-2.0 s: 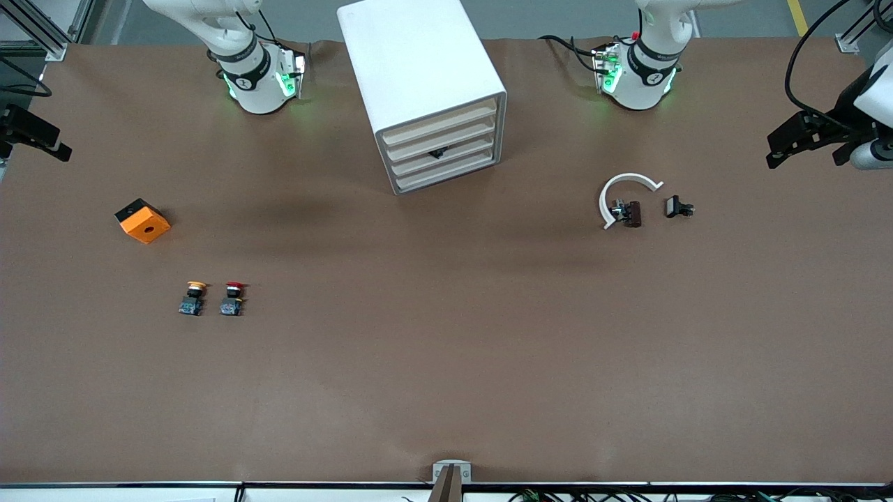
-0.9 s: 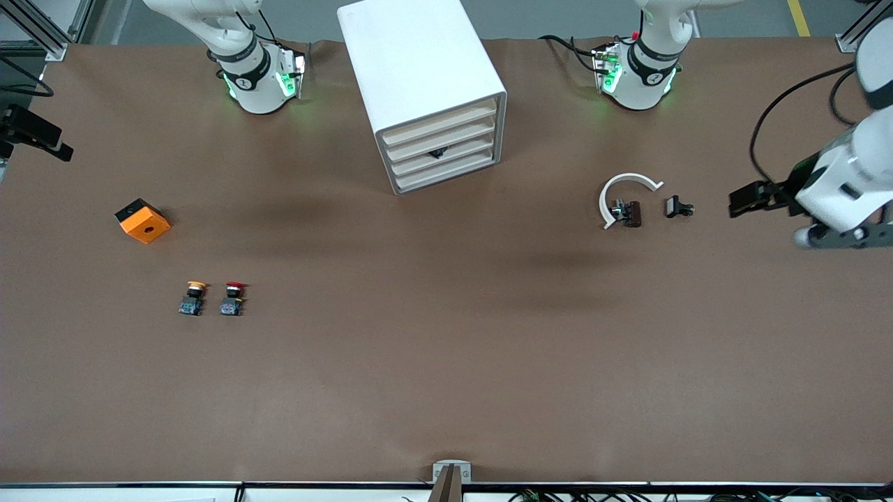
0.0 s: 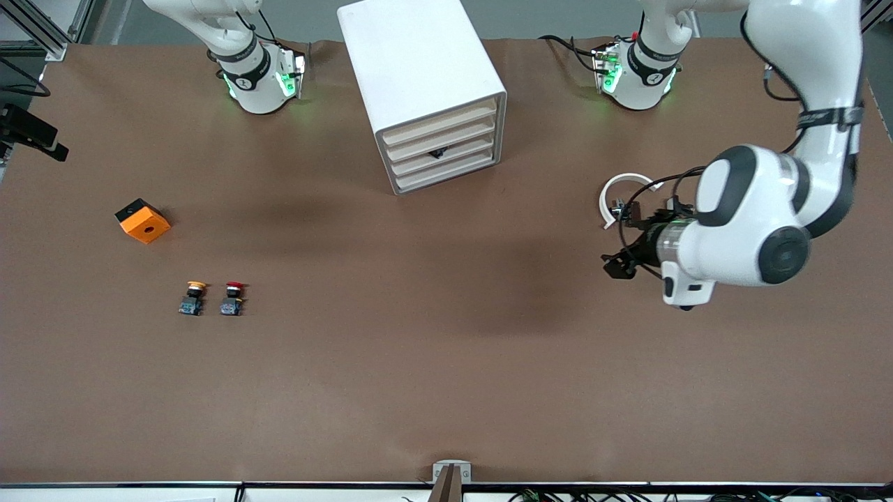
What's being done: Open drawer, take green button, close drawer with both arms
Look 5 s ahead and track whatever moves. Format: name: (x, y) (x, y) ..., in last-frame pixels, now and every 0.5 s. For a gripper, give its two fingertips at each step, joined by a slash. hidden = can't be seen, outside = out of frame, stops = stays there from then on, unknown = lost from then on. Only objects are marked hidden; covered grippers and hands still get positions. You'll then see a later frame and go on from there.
green button: (442, 148) (442, 148) (442, 148) (442, 148) (442, 148) (442, 148) (442, 148) (445, 153) (456, 174) (462, 194) (462, 194)
white drawer: (437, 134) (437, 134) (437, 134) (437, 134) (437, 134) (437, 134) (437, 134) (439, 139) (448, 160) (455, 179) (455, 179)
robot's left gripper: (606, 258)/(636, 226) (573, 251)/(586, 211) (543, 241)/(554, 203) (498, 223)/(505, 187) (473, 198)/(471, 173) (460, 174)/(457, 158) (453, 155)/(451, 144) (453, 151)/(453, 148) (470, 184)/(469, 181) (481, 217)/(477, 202) (517, 258)/(508, 226)
robot's right gripper: (7, 153)/(65, 156) (6, 152)/(63, 156) (6, 152)/(63, 156) (9, 157)/(66, 160) (62, 200)/(113, 203) (72, 214)/(121, 217) (70, 214)/(120, 217) (99, 213)/(147, 226) (184, 211)/(227, 232) (300, 211)/(342, 230) (385, 204)/(423, 222)

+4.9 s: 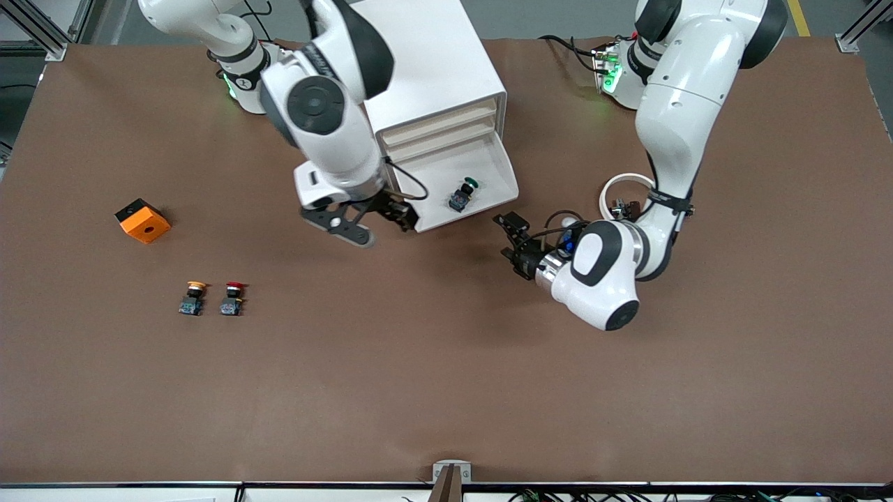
green button: (462, 194) (462, 194) hidden hidden hidden hidden hidden hidden hidden (340, 232) (268, 272)
robot's left gripper: (504, 249)/(497, 219) (564, 280)/(557, 243) (605, 289)/(603, 247) (617, 288)/(630, 246) (634, 289)/(658, 253) (634, 291)/(663, 259) (631, 289)/(662, 261) (600, 275)/(633, 254) (571, 265)/(605, 247) (527, 252)/(561, 240) (495, 230)/(528, 220)
robot's right gripper: (367, 208)/(407, 226) (415, 198)/(451, 217) (436, 201)/(470, 218) (436, 196)/(469, 212) (437, 194)/(470, 210) (438, 194)/(470, 209) (444, 198)/(463, 208) (448, 201)/(462, 208) (418, 206)/(434, 214) (315, 247)/(333, 251) (249, 289)/(267, 290)

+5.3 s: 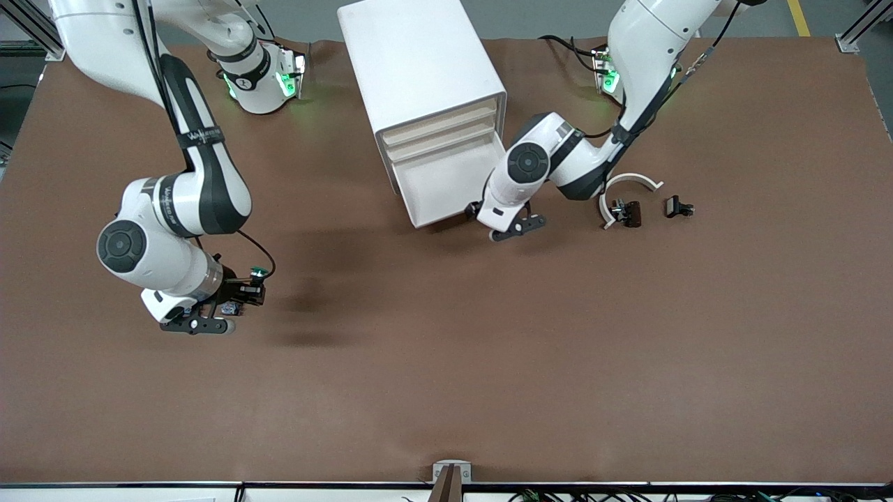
green button: (255, 286) (261, 295) (267, 303) stops
white drawer: (452, 174) (444, 153) (437, 134) stops
robot's left gripper: (477, 216)/(509, 205) (451, 187)/(482, 175) (440, 175)/(469, 160) (447, 204)/(474, 183) (536, 264)/(562, 231) (624, 294)/(655, 259) (717, 295)/(766, 272) (786, 249)/(846, 234) (816, 212)/(876, 203) (765, 179)/(825, 173) (755, 150)/(815, 146)
robot's right gripper: (242, 299)/(259, 300) (246, 313)/(262, 312) (255, 315)/(271, 315) (262, 314)/(278, 313) (263, 314)/(278, 313) (233, 313)/(270, 312) (174, 306)/(217, 304) (115, 271)/(164, 272) (66, 261)/(121, 264) (39, 234)/(97, 240) (33, 214)/(93, 219)

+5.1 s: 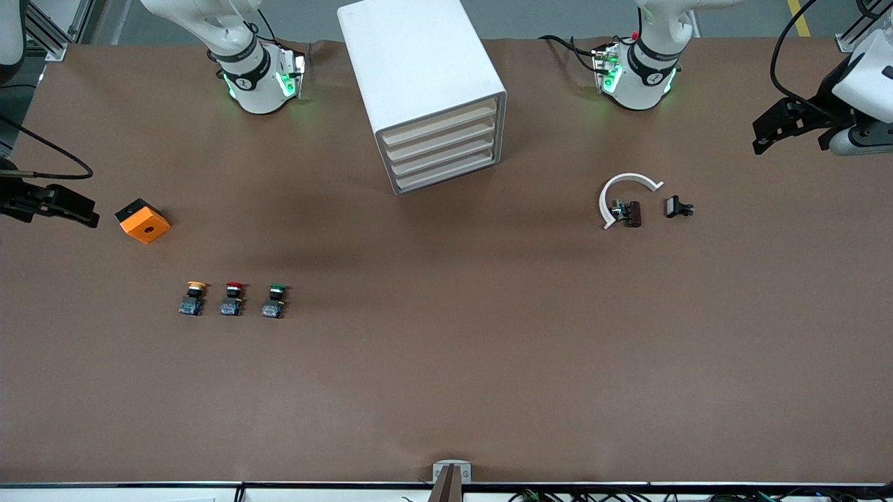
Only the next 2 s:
robot's right gripper: (34, 217)/(94, 222) (32, 216)/(94, 221) outside/(60, 175) (6, 155)/(69, 160) (18, 147)/(77, 152)

